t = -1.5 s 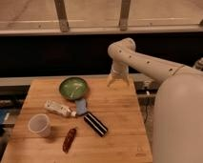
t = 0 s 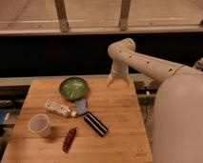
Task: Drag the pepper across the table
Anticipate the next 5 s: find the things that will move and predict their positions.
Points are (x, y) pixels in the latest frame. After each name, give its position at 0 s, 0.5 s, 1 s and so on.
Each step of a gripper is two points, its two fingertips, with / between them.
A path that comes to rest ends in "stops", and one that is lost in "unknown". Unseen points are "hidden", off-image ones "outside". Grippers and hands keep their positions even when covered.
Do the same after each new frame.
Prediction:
robot's right gripper: (108, 86)/(126, 84) (108, 86)/(126, 84) (108, 86)/(125, 84) (97, 92)/(115, 88) (88, 106)/(107, 100) (80, 114)/(99, 108) (79, 115)/(98, 108) (73, 127)/(92, 117) (69, 136)/(87, 125) (63, 140)/(81, 129) (60, 143)/(78, 131)

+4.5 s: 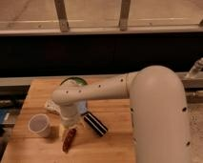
dark red pepper: (69, 140) (69, 140) (69, 140) (70, 140) (70, 140) (71, 140) (78, 124) (86, 108) (100, 101) (118, 105) (127, 110)
robot's right gripper: (63, 140)/(81, 129) (60, 143)/(78, 131) (61, 143)/(76, 134) (67, 140)/(70, 138) (68, 139)/(69, 139) (68, 136)/(69, 135) (73, 122)/(74, 122) (83, 104)/(84, 103) (99, 95)/(100, 95) (119, 101)/(120, 101) (128, 108)/(131, 109)

